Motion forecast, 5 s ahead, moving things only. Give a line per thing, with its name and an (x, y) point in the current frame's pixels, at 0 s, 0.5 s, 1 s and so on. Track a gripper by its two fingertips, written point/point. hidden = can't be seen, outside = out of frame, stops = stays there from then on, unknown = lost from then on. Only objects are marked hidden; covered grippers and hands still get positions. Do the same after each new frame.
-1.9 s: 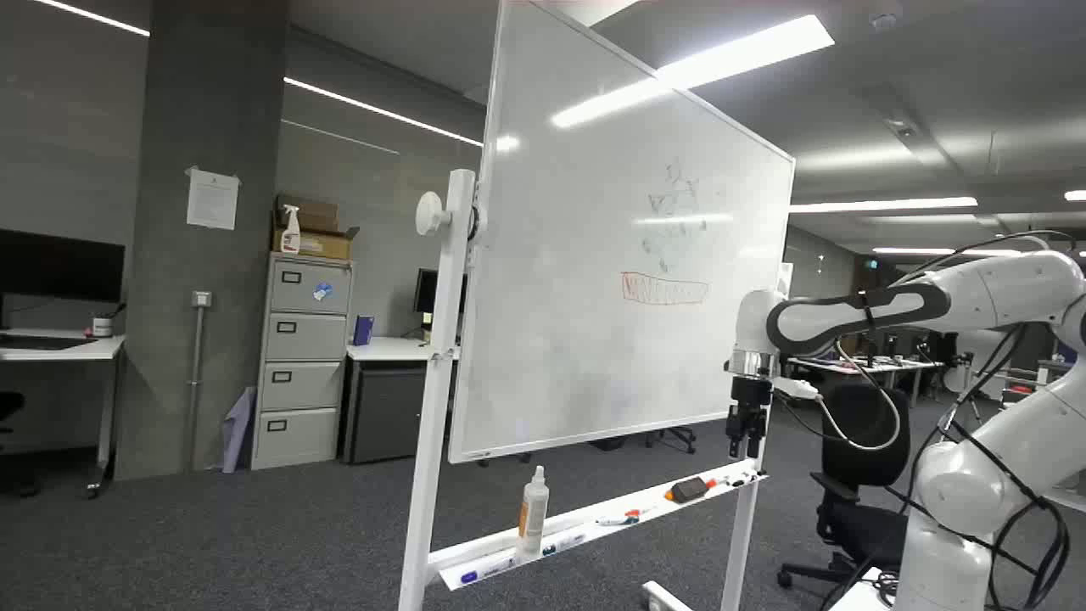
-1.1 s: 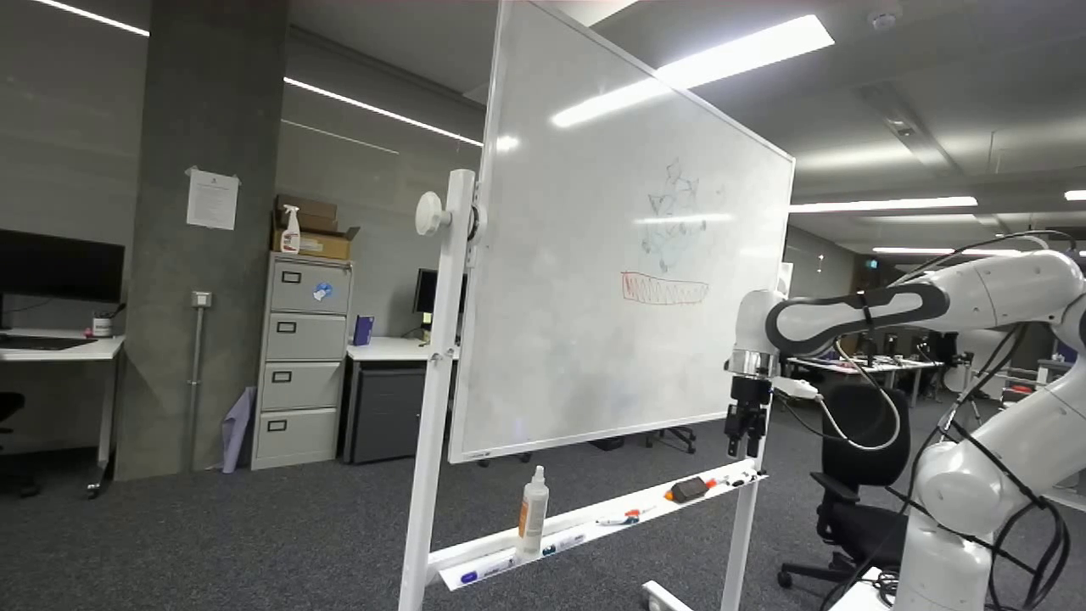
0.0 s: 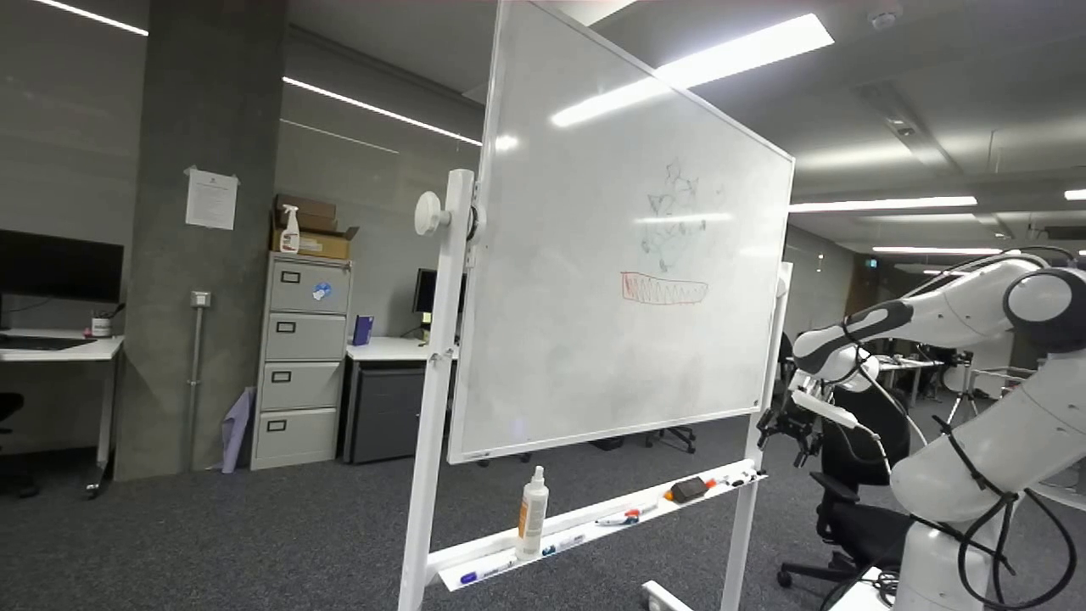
gripper: (795, 465)/(762, 450) (782, 479)/(749, 461) (757, 485)/(727, 464) (751, 494)/(723, 469) (753, 495)/(726, 469) (752, 498)/(725, 474) (743, 493)/(718, 468) (727, 489)/(704, 465) (716, 492)/(694, 467) (707, 491)/(686, 467) (703, 500)/(682, 475)

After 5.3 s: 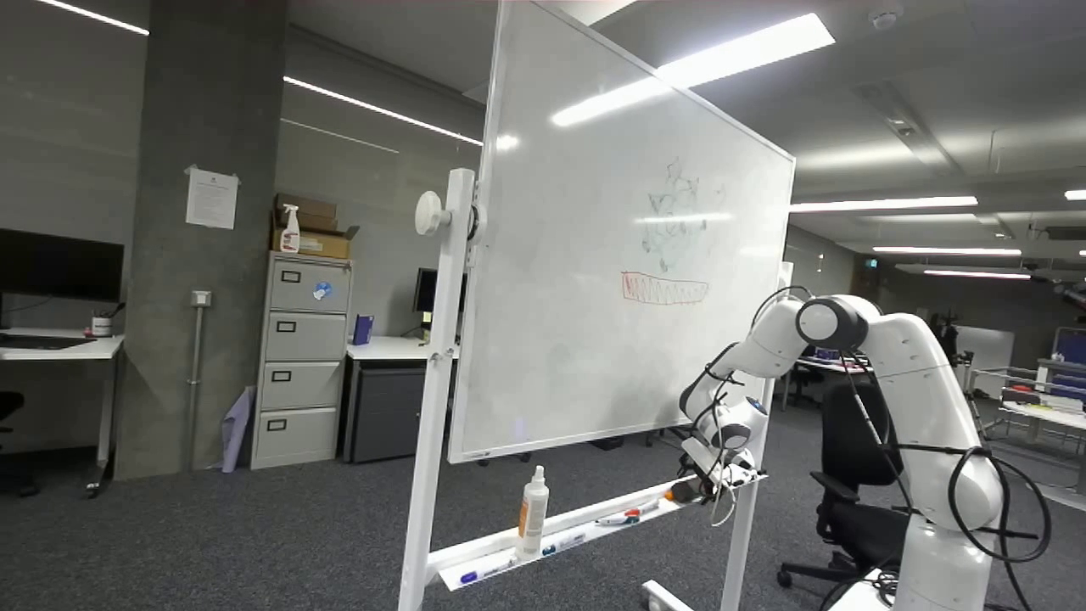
black whiteboard eraser: (689, 491) (689, 491) (689, 491) (688, 488) (691, 488) (705, 483) (726, 485) (742, 490) (743, 471) (741, 438) (737, 402)
gripper: (701, 503)/(681, 479) (698, 503)/(685, 487) (701, 502)/(681, 478) (696, 497)/(682, 481) (697, 497)/(685, 483) (712, 489)/(698, 476) (743, 495)/(726, 482) (748, 497)/(730, 487) (753, 479)/(734, 474) (751, 443)/(734, 440) (746, 405)/(730, 403)

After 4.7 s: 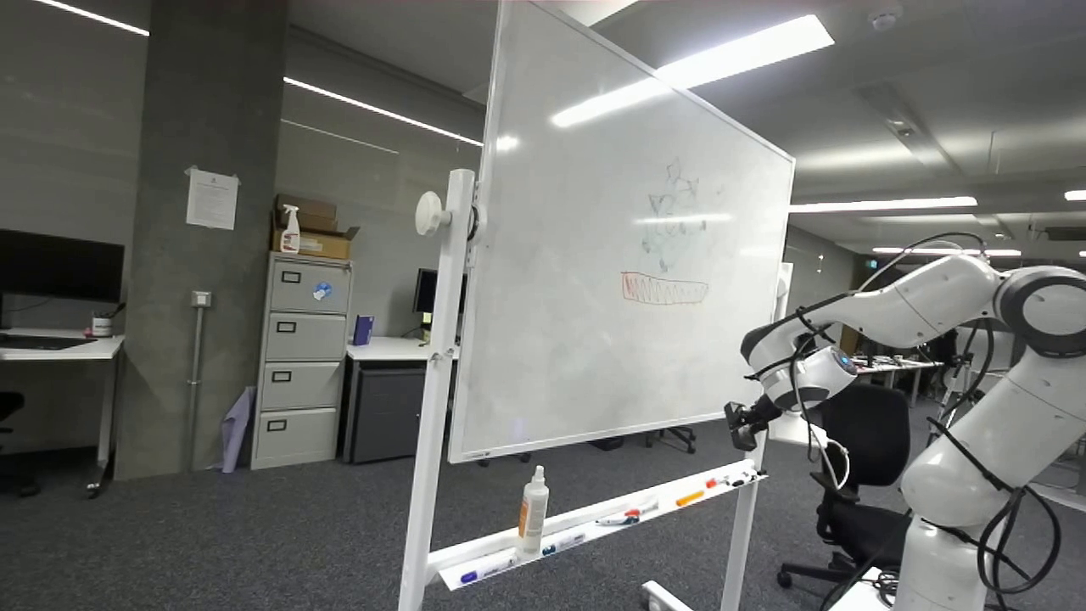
black whiteboard eraser: (740, 426) (737, 389) (743, 339) (746, 314) (747, 313) (745, 313) (739, 310) (732, 305) (727, 298) (739, 277) (756, 258)
gripper: (749, 431)/(732, 428) (745, 394)/(730, 392) (747, 349)/(732, 349) (753, 317)/(738, 315) (752, 320)/(738, 318) (752, 320)/(738, 318) (749, 312)/(735, 309) (743, 306)/(731, 301) (730, 308)/(720, 302) (744, 280)/(733, 275) (760, 264)/(747, 262)

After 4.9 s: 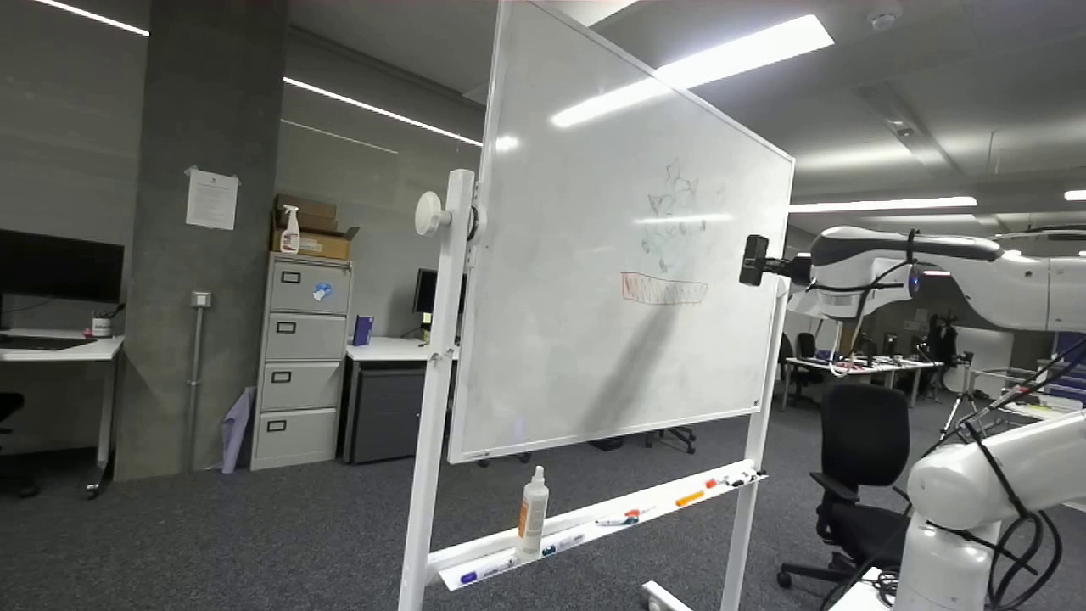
black whiteboard eraser: (753, 260) (763, 255) (757, 260) (750, 265) (743, 269) (740, 266) (736, 263) (729, 272) (721, 281) (710, 286) (707, 288)
gripper: (758, 266)/(746, 263) (768, 260)/(755, 258) (770, 265)/(757, 264) (756, 268)/(743, 268) (749, 273)/(735, 273) (742, 277)/(730, 278) (742, 266)/(728, 267) (730, 280)/(717, 281) (727, 282)/(714, 284) (715, 288)/(703, 290) (713, 291)/(701, 293)

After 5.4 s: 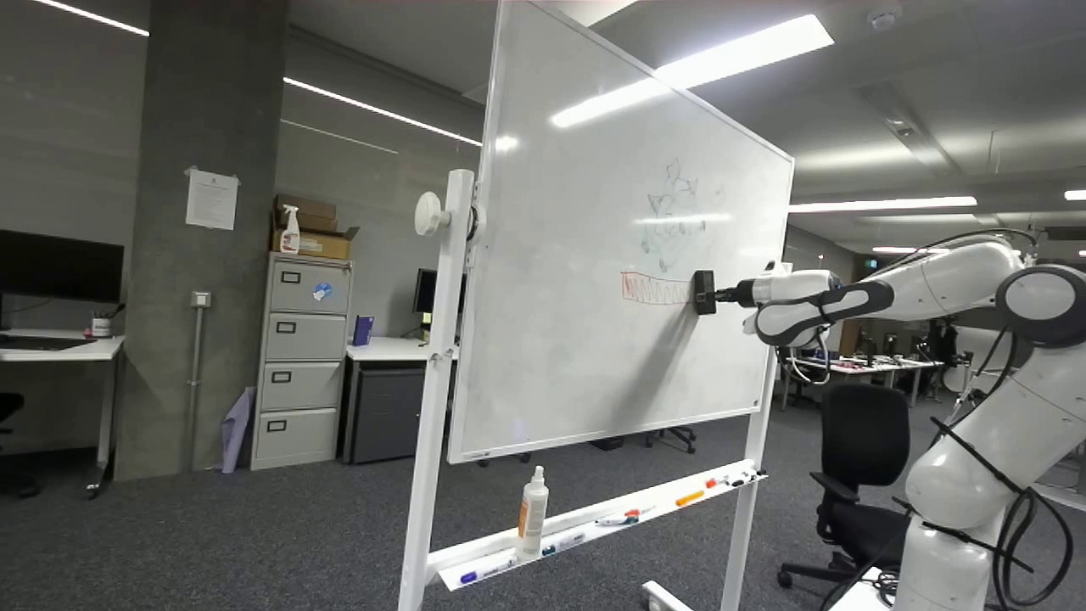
black whiteboard eraser: (704, 292) (711, 291) (717, 291) (708, 290) (688, 290) (669, 291) (661, 292) (664, 292) (677, 292) (698, 296) (708, 299)
gripper: (709, 295)/(698, 296) (713, 295)/(702, 295) (726, 293)/(714, 292) (716, 291)/(705, 290) (697, 290)/(687, 291) (671, 293)/(662, 297) (665, 294)/(656, 298) (668, 294)/(660, 299) (681, 295)/(671, 298) (702, 299)/(692, 301) (713, 301)/(702, 302)

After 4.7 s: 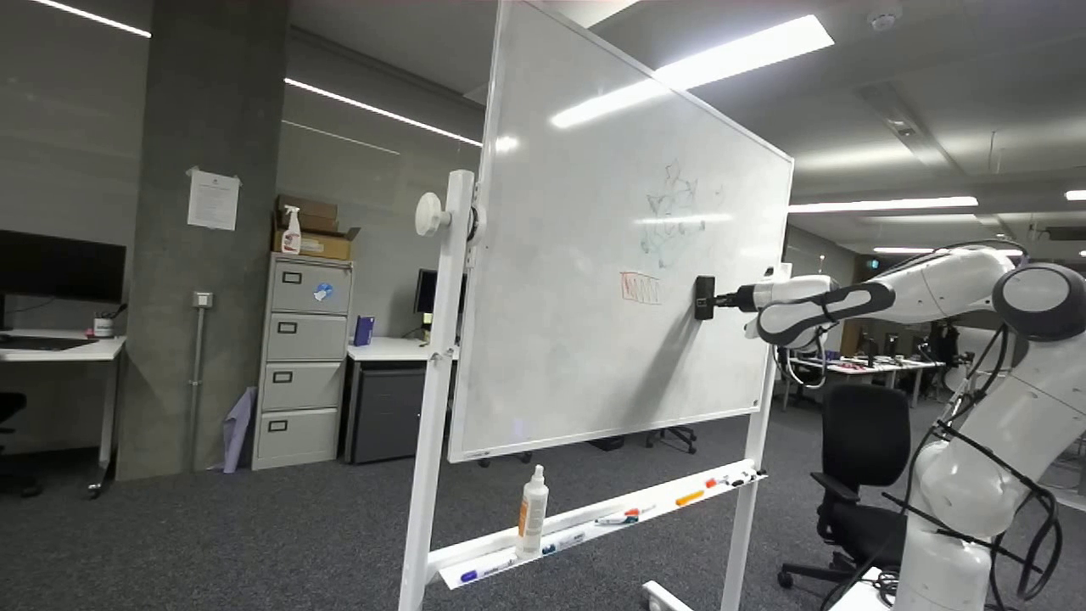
black whiteboard eraser: (704, 299) (709, 299) (701, 299) (675, 302) (648, 305) (647, 307) (648, 305) (661, 299) (653, 299) (644, 300) (635, 300)
gripper: (708, 300)/(697, 302) (713, 301)/(702, 302) (705, 300)/(694, 302) (677, 300)/(667, 305) (652, 306)/(644, 313) (650, 308)/(642, 315) (652, 306)/(643, 314) (666, 299)/(656, 305) (670, 297)/(660, 303) (657, 298)/(647, 305) (639, 300)/(630, 309)

